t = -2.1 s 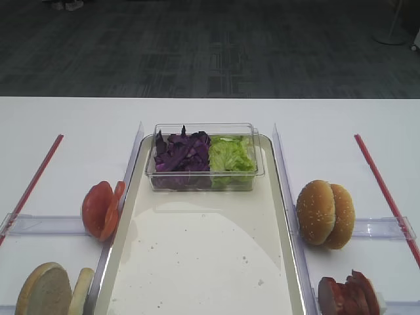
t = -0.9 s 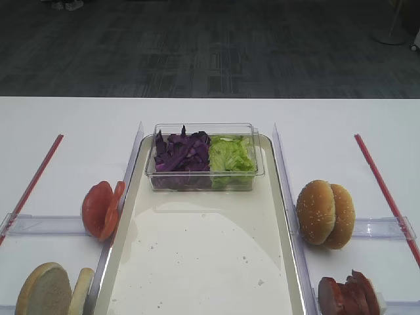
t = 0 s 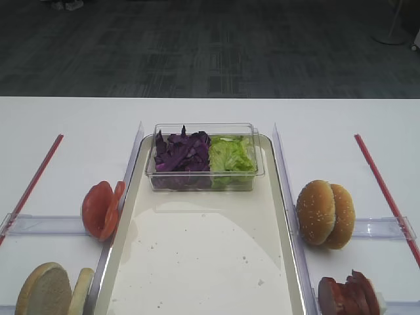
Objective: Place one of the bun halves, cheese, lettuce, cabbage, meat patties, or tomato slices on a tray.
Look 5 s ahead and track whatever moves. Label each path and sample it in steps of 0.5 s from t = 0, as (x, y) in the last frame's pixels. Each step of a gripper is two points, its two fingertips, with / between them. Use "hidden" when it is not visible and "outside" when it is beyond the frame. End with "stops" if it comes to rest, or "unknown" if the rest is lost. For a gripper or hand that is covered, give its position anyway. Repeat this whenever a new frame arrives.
robot's left gripper: outside outside outside outside outside outside/(2, 283) outside/(25, 305) (39, 289)/(80, 292) (60, 287)/(98, 294) (67, 290)/(100, 296) (68, 295)/(93, 300)

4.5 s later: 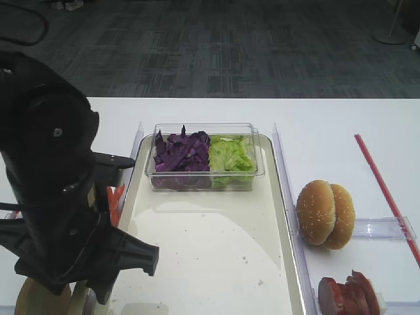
pale bun half: (80, 297) (77, 299) (75, 300) (71, 301) (68, 303) (90, 260) (107, 243) (139, 238) (178, 230) (208, 237) (217, 246)
robot's left gripper: (67, 291)/(100, 297) (68, 295)/(93, 300) (68, 297)/(84, 301) (67, 298)/(77, 300) (65, 299)/(73, 301) (83, 247)/(92, 249) (99, 221)/(106, 222) (128, 225)/(135, 224) (159, 212)/(163, 209) (190, 229)/(193, 225) (199, 233)/(202, 229)

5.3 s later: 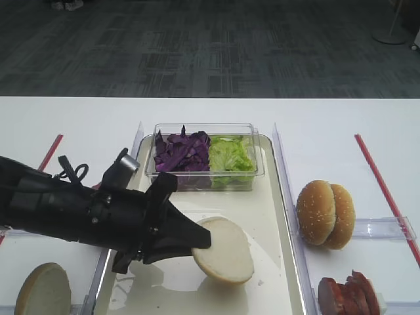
pale bun half: (222, 251) (220, 253) (212, 259) (209, 262) (206, 265) (205, 270) stops
robot's left gripper: (206, 245)/(209, 240) (207, 241)/(210, 238) (198, 252)/(201, 249) (188, 260)/(205, 246) (184, 259)/(206, 246) (170, 256)/(193, 245) (155, 248)/(180, 240) (121, 254)/(149, 251) (77, 247)/(107, 249) (39, 234)/(69, 242) (15, 224)/(46, 233)

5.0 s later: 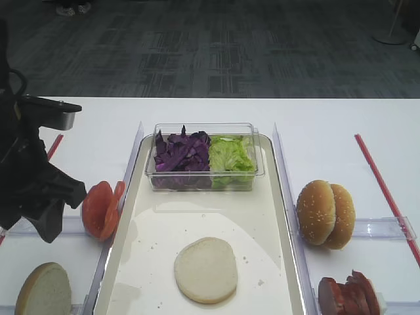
robot's left gripper: (15, 224)/(46, 233) outside/(0, 199) outside outside outside outside stops

